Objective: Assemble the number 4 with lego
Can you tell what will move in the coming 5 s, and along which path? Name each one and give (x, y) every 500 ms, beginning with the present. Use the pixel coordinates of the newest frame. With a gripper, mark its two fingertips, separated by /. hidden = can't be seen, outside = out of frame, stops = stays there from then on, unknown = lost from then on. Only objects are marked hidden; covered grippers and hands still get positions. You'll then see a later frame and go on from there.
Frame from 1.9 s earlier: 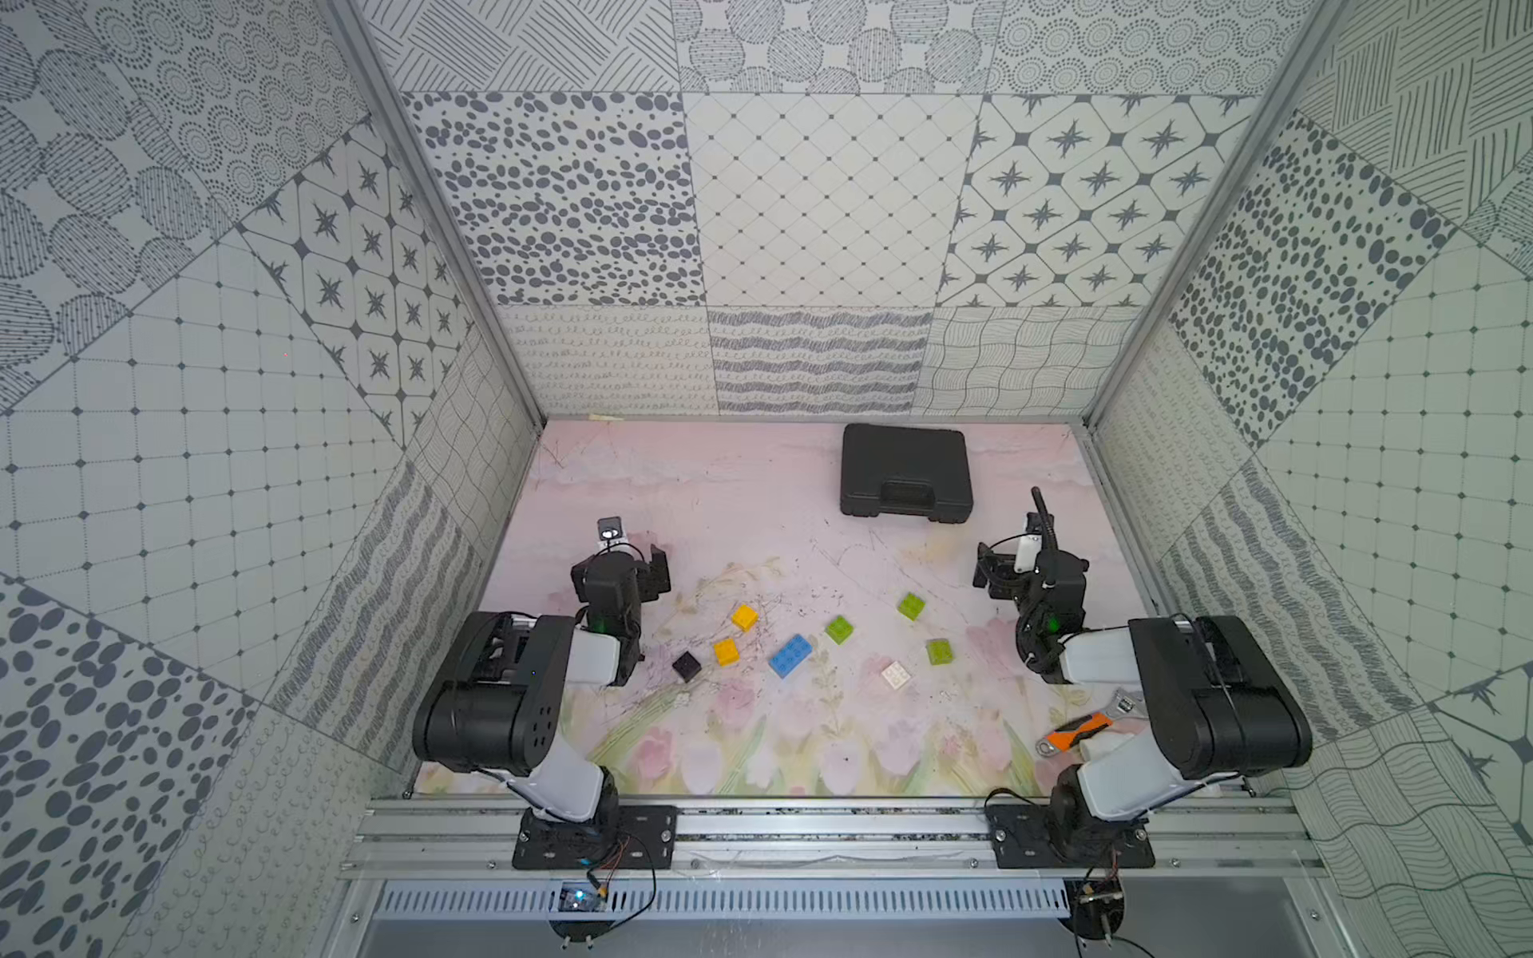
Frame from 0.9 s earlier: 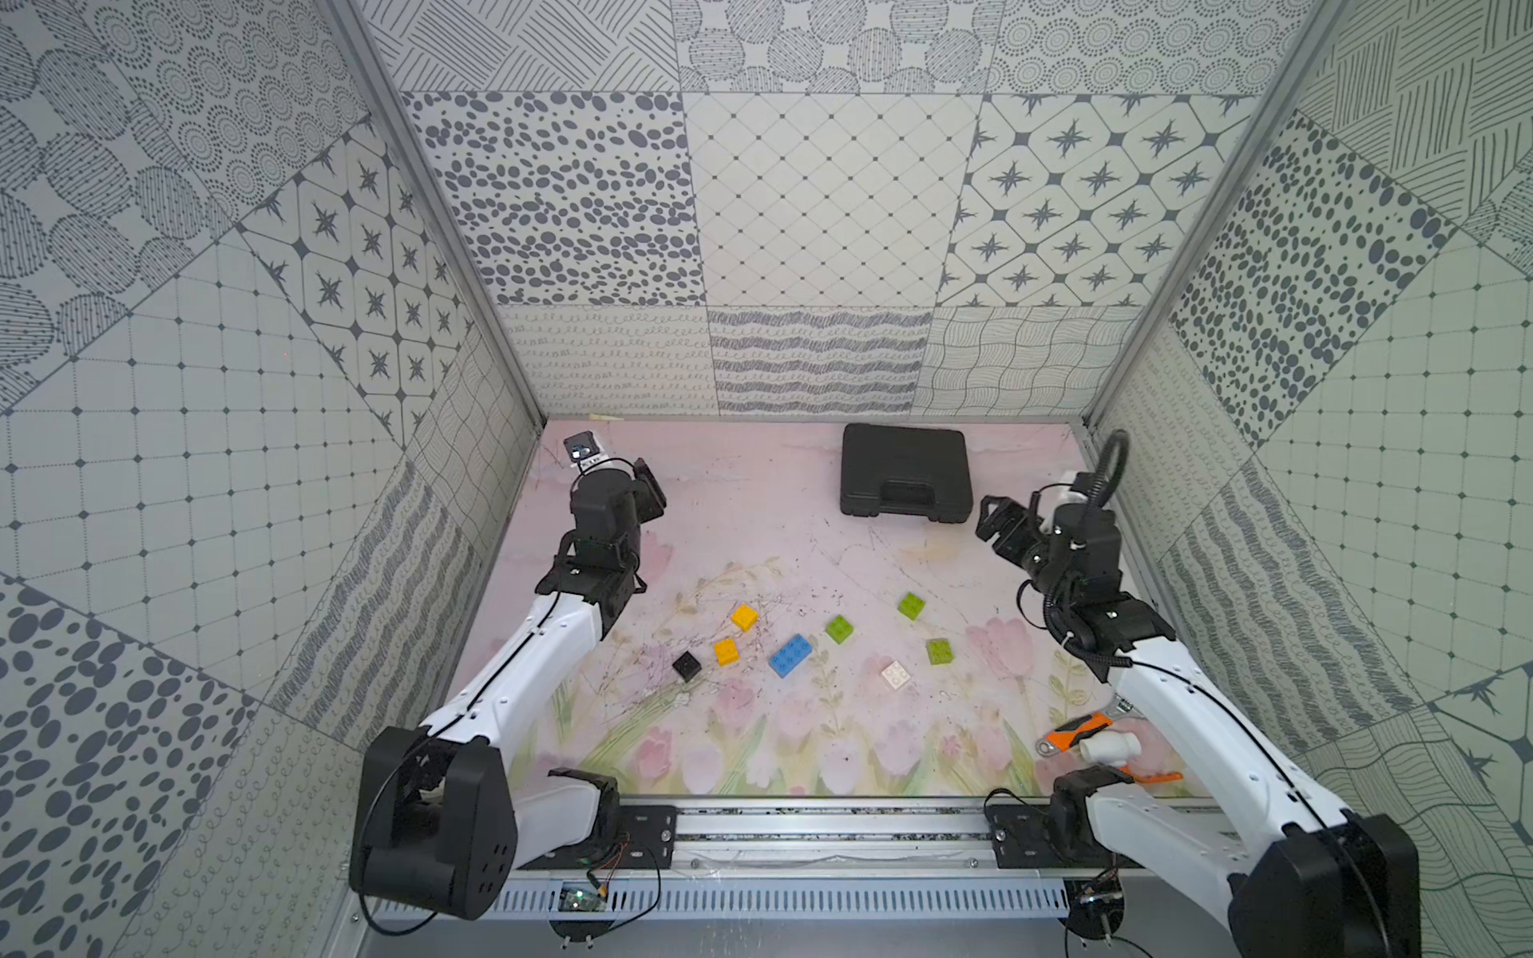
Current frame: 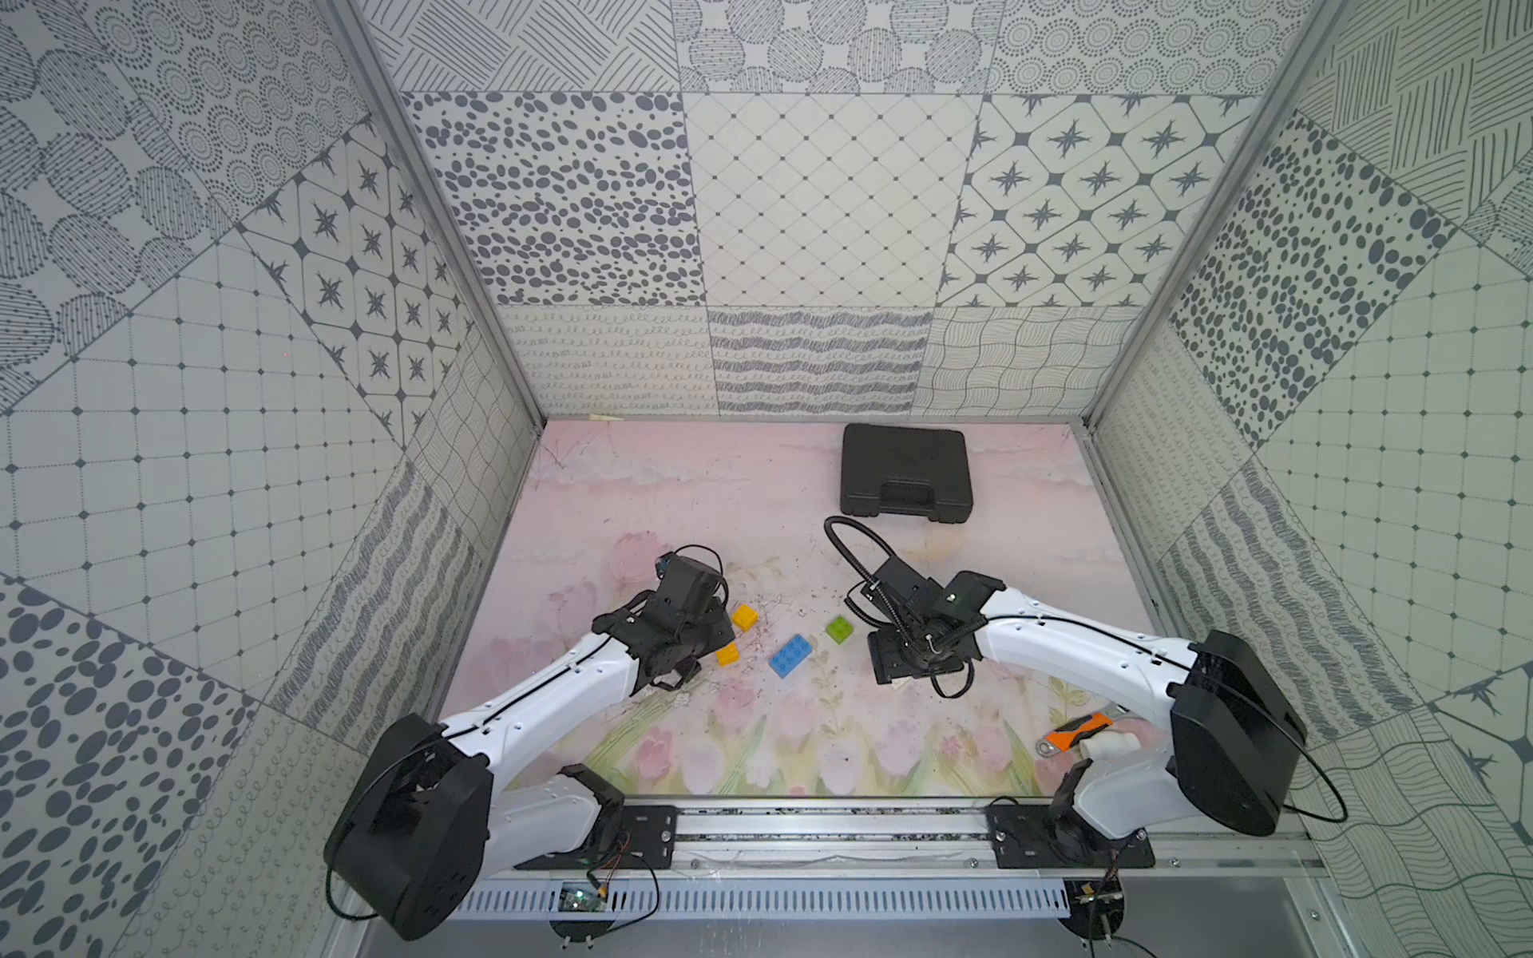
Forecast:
robot's right gripper: (878, 668)/(924, 661) (876, 677)/(907, 664) (880, 677)/(904, 666) (879, 678)/(905, 667) (896, 671)/(915, 663) (926, 639)/(947, 635) (929, 647)/(949, 644) (927, 648)/(947, 646) (910, 651)/(929, 650) stops

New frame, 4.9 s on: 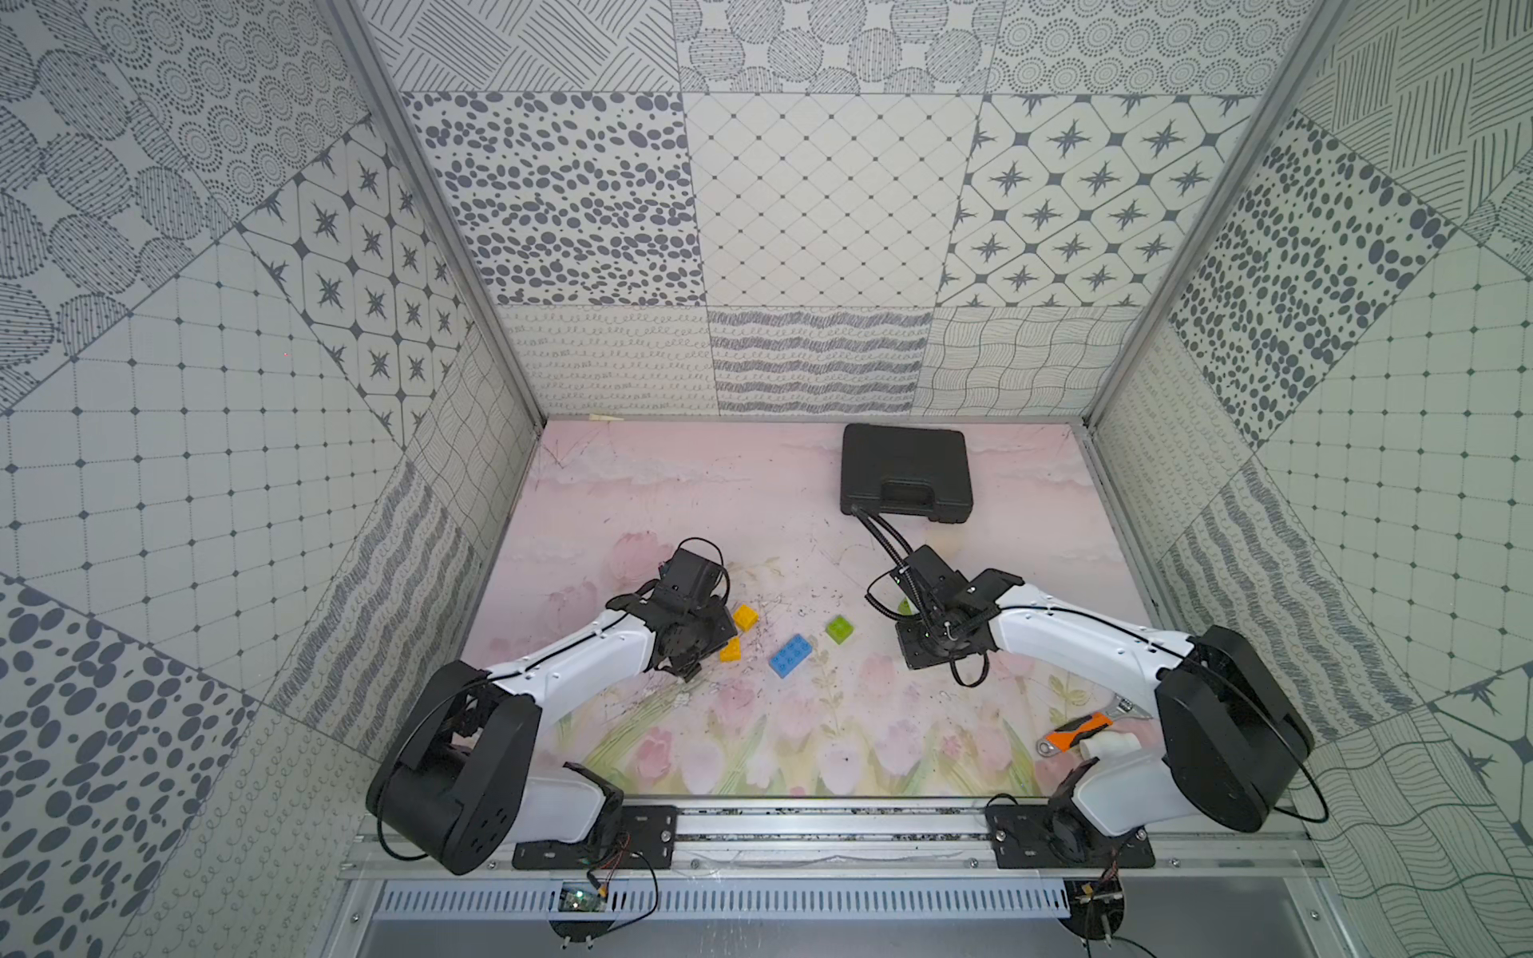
robot's left gripper: (721, 633)/(722, 632) (721, 635)/(722, 634) (720, 635)/(726, 631) (713, 630)/(720, 625) (723, 628)/(723, 628) (744, 606)/(744, 606) (744, 610)/(744, 610) stops
robot's right gripper: (908, 653)/(927, 648) (906, 652)/(925, 648) (901, 657)/(928, 651) (889, 618)/(942, 612) (881, 600)/(927, 591) (884, 604)/(930, 592) (886, 617)/(928, 604) (880, 616)/(924, 609) (895, 601)/(931, 608) (905, 606)/(927, 612) (871, 592)/(896, 591)

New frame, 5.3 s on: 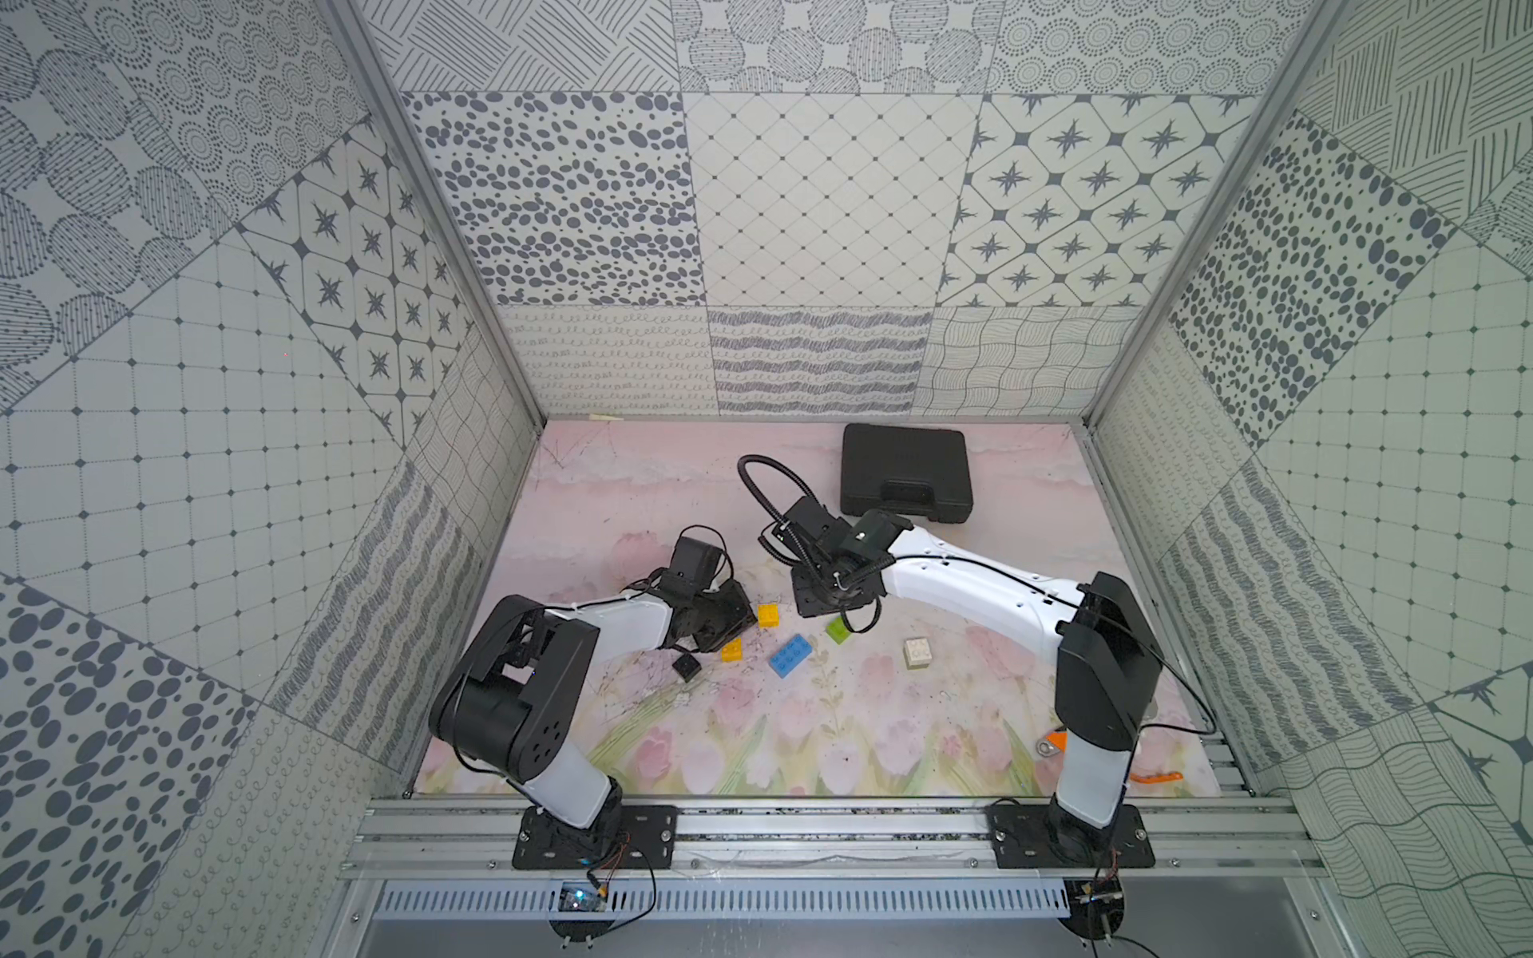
robot's left gripper: (754, 620)/(754, 620) (685, 632)/(685, 632) (672, 657)/(672, 657) (669, 660)/(669, 660) (668, 676)/(668, 676) (670, 690)/(670, 690) (682, 684)/(682, 684) (689, 680)/(689, 680) stops
robot's right gripper: (805, 601)/(830, 597) (754, 611)/(777, 604) (756, 613)/(778, 605) (755, 616)/(777, 608) (758, 613)/(780, 604) (762, 610)/(783, 600) stops

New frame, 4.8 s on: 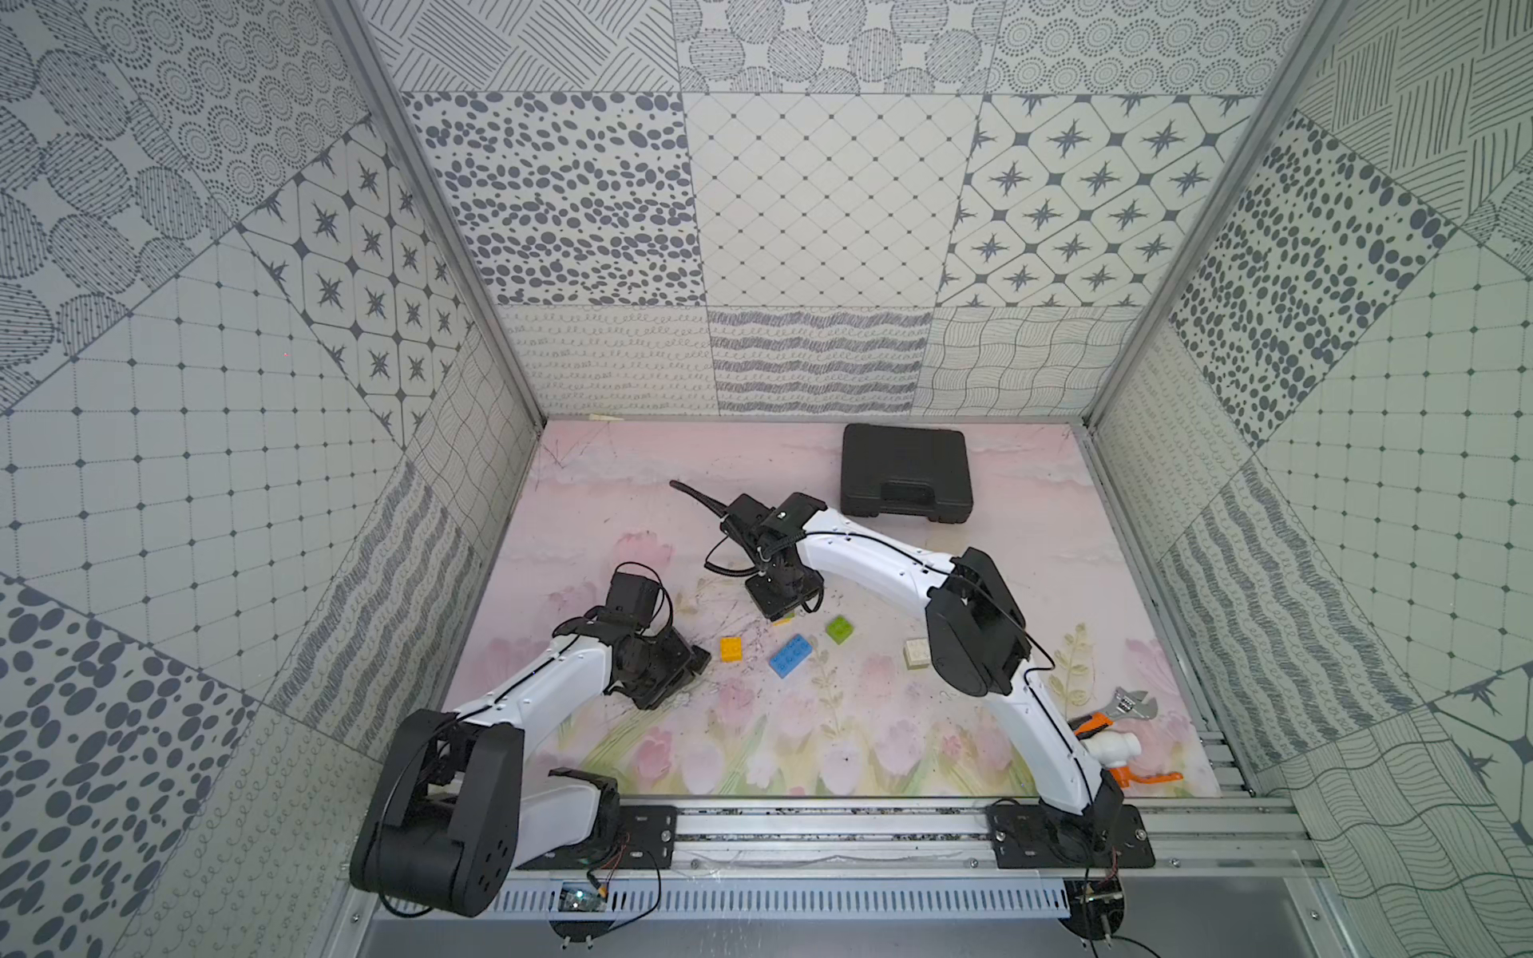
robot's right gripper: (771, 615)/(791, 603) (766, 610)/(785, 597) (765, 615)/(784, 602) (765, 615)/(784, 602) (766, 618)/(784, 604) (765, 618)/(783, 604) (807, 592)/(827, 583) (814, 591)/(852, 578) (825, 580)/(842, 577) (781, 595)/(798, 587) (764, 611)/(781, 602)

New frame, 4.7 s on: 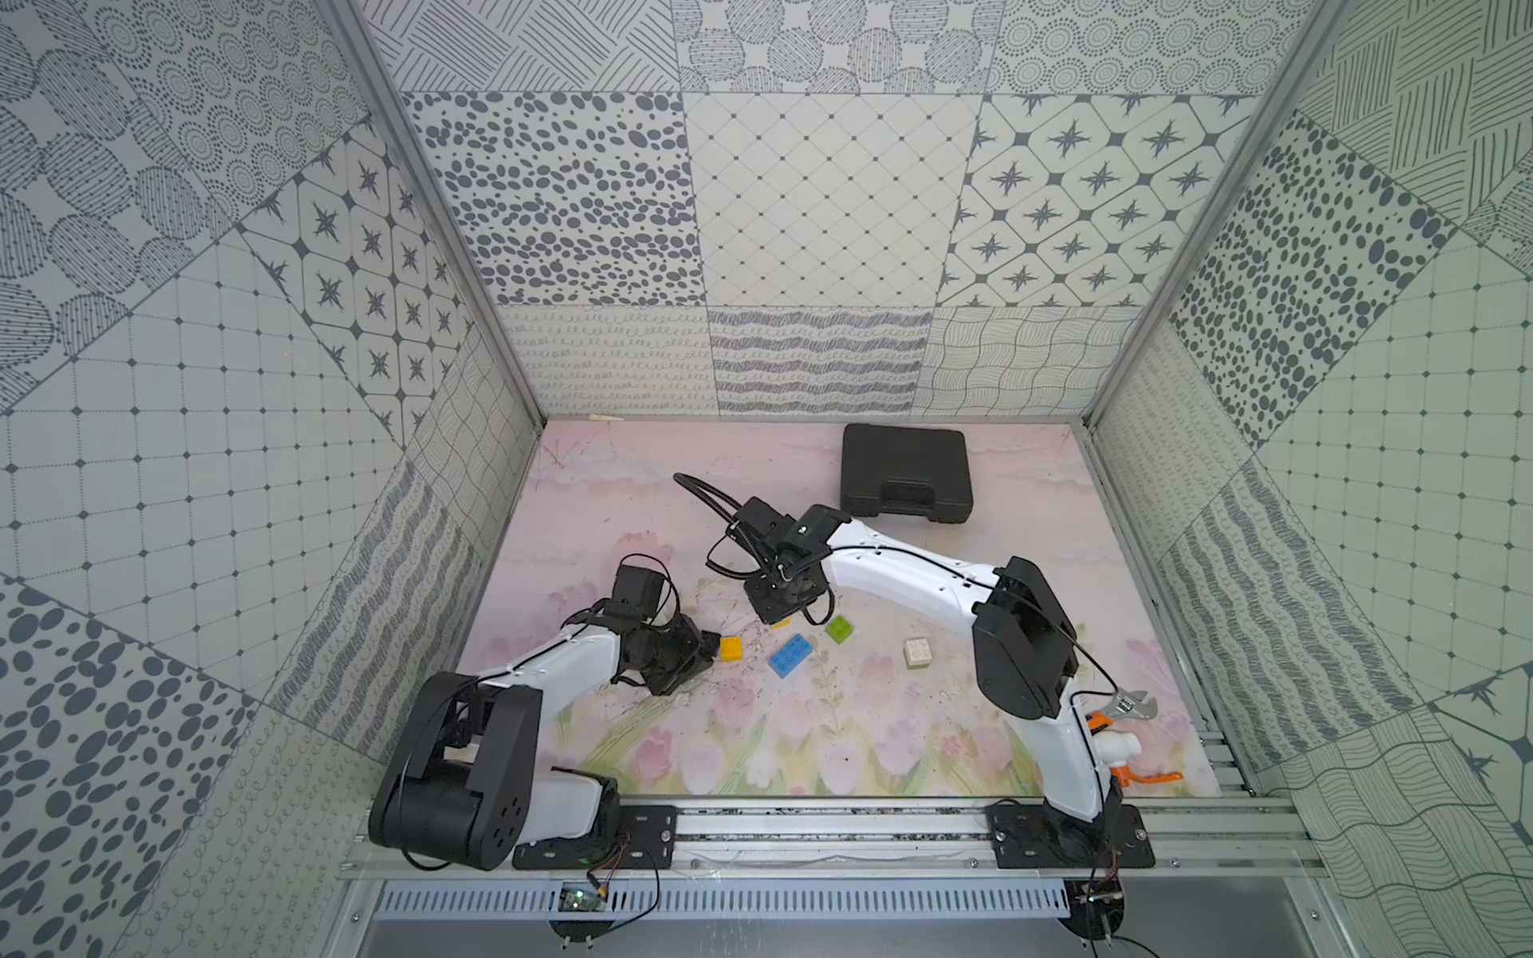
robot's left gripper: (709, 665)/(709, 665) (709, 665)/(709, 665) (709, 665)/(709, 665) (710, 664)/(710, 664) (709, 663)/(709, 663) (712, 662)/(712, 662) (665, 663)/(665, 663) (668, 657)/(668, 657) (695, 637)/(695, 637) (715, 639)/(715, 639) (722, 644)/(722, 644)
robot's right gripper: (766, 611)/(783, 602) (763, 610)/(780, 601) (766, 609)/(783, 601) (763, 614)/(781, 607) (769, 616)/(786, 609) (775, 614)/(815, 597) (700, 642)/(743, 621) (721, 650)/(745, 640) (732, 637)/(751, 630) (725, 624)/(745, 618) (733, 634)/(753, 630)

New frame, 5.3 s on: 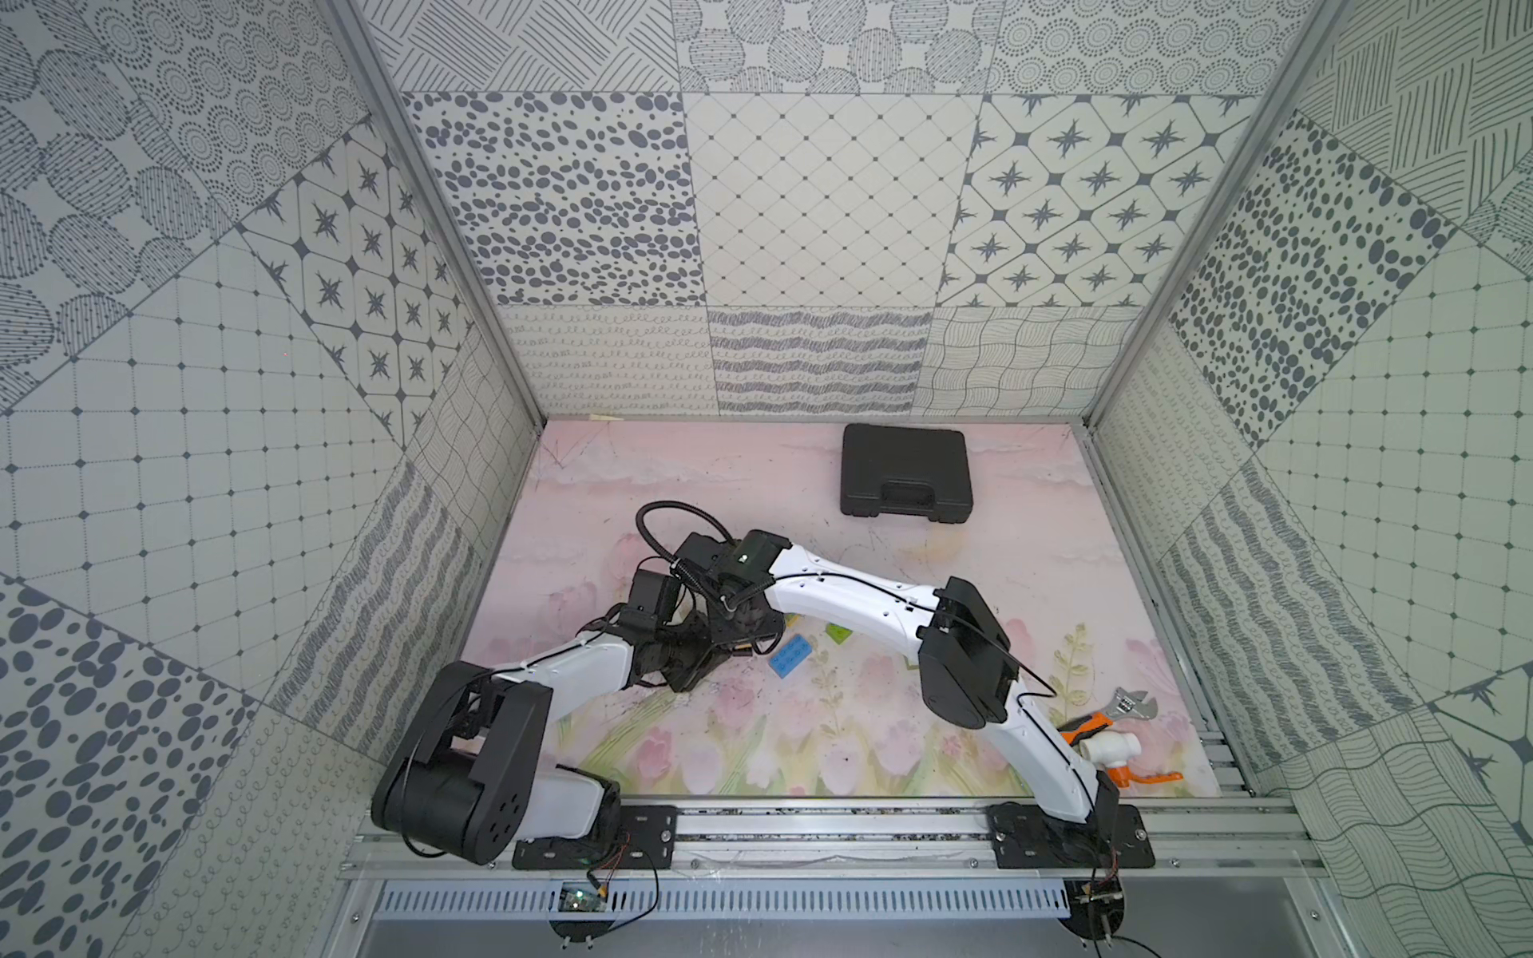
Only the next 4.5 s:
orange-yellow square brick: hidden hidden (743, 644) (743, 647) hidden hidden (874, 623) (865, 621) (862, 627) hidden
blue rectangular brick: (788, 654) (788, 654) (788, 654) (788, 654) (788, 654) (788, 654) (789, 653) (805, 639) stops
robot's left gripper: (728, 655)/(728, 655) (723, 664)/(723, 664) (698, 670)/(698, 670) (693, 670)/(693, 670) (688, 671)/(688, 671) (710, 705)/(710, 705) (759, 690)/(759, 690) (787, 655)/(787, 655) (790, 639)/(790, 639) (783, 635)/(783, 635)
robot's right gripper: (733, 634)/(753, 631) (732, 634)/(752, 632) (728, 635)/(748, 633) (730, 642)/(751, 639) (731, 644)/(751, 641) (744, 589)/(765, 583) (866, 616)/(886, 612) (854, 613)/(872, 608) (853, 622)/(872, 618) (845, 590)/(865, 586)

